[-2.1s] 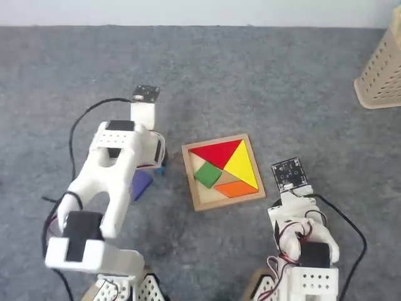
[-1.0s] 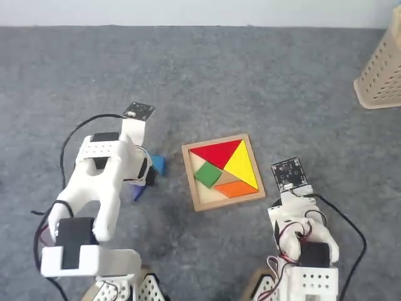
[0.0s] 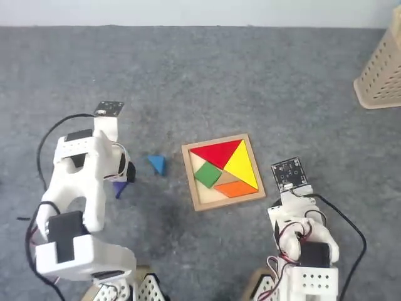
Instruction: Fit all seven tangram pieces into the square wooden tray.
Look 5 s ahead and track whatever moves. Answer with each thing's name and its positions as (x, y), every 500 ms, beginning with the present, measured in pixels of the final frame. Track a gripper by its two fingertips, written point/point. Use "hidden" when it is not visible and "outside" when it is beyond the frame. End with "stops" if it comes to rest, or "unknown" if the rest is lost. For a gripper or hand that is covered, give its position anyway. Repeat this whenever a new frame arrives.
purple triangle: (117, 181) (117, 180) (116, 179) (115, 177) (113, 176) (111, 174) (110, 173) (110, 173) (110, 173) (100, 177) hidden
left gripper: (108, 178)/(130, 180) (106, 178)/(128, 179) (104, 177)/(126, 177) (102, 177)/(124, 176) (100, 176)/(121, 175) (98, 176)/(119, 175) (101, 170)/(123, 170) (102, 166)/(124, 166) (96, 169)/(118, 167) (91, 176)/(110, 174) (108, 172)/(126, 178)

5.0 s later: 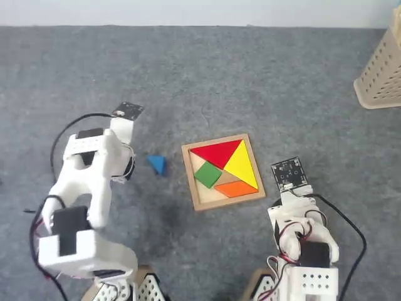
purple triangle: hidden hidden (117, 172) (143, 170) (143, 170) (138, 170) (133, 170) (129, 169) stops
left gripper: (108, 172)/(126, 178) (87, 173)/(103, 174) (97, 167)/(110, 169) (123, 163)/(137, 166) (135, 160)/(154, 163) (128, 167)/(149, 170) (122, 170)/(145, 172) (118, 166)/(141, 168) (116, 169)/(139, 170) (115, 163)/(138, 164) (115, 166)/(138, 165)

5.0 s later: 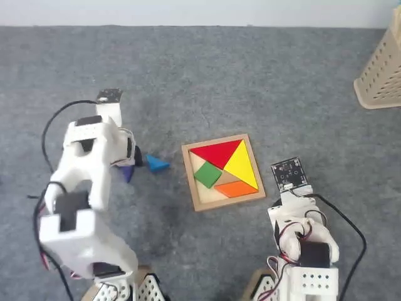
purple triangle: (127, 168) (121, 165) (117, 164) hidden hidden hidden (209, 201) (208, 202) (208, 203) (208, 203) hidden
left gripper: (115, 166)/(138, 165) (112, 163)/(132, 163) (126, 165)/(142, 167) (164, 172)/(178, 181) (189, 179)/(199, 192) (193, 184)/(198, 200) (197, 190)/(196, 207) (193, 188)/(196, 205) (187, 187)/(193, 204) (171, 190)/(179, 206) (187, 202)/(192, 217)

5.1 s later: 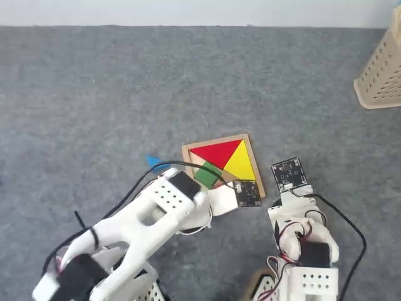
left gripper: (190, 204)/(195, 219) (194, 199)/(199, 214) (197, 194)/(204, 209) (200, 189)/(208, 204) (202, 193)/(209, 207) (195, 186)/(203, 200) (191, 184)/(199, 198) (203, 196)/(209, 211) (206, 195)/(213, 210) (204, 192)/(212, 206) (202, 188)/(211, 201)

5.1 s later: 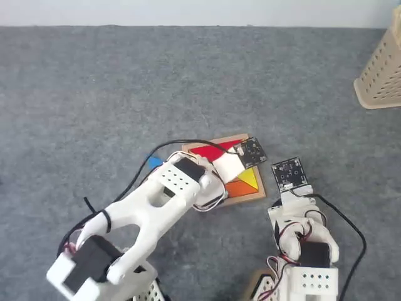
small blue triangle: (156, 164) (156, 164) (156, 164) (156, 164) (156, 164) (158, 165) (144, 164) (141, 164) (141, 165) (142, 165) (147, 165)
left gripper: (201, 187)/(211, 201) (189, 181)/(199, 193) (143, 160)/(160, 165) (139, 157)/(157, 153) (141, 162)/(162, 158) (150, 166)/(169, 164) (137, 164)/(152, 163) (131, 163)/(148, 162) (129, 163)/(150, 161) (132, 163)/(149, 161) (140, 157)/(156, 159)

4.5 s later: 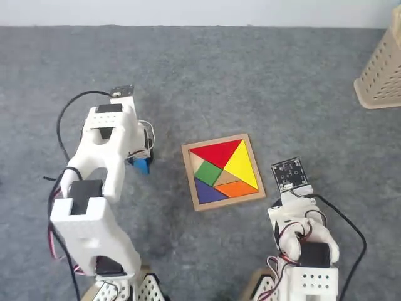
small blue triangle: (142, 165) (147, 165) (143, 166) (143, 166) (143, 166) (151, 163) (165, 158) (184, 159) (190, 160) (192, 162) (193, 163)
left gripper: (132, 163)/(149, 161) (140, 157)/(156, 159) (130, 161)/(146, 159) (128, 166)/(143, 164) (134, 162)/(148, 161) (146, 158)/(157, 158) (162, 154)/(169, 154) (181, 155)/(188, 155) (186, 156)/(193, 157) (189, 157)/(195, 158) (190, 158)/(197, 159)

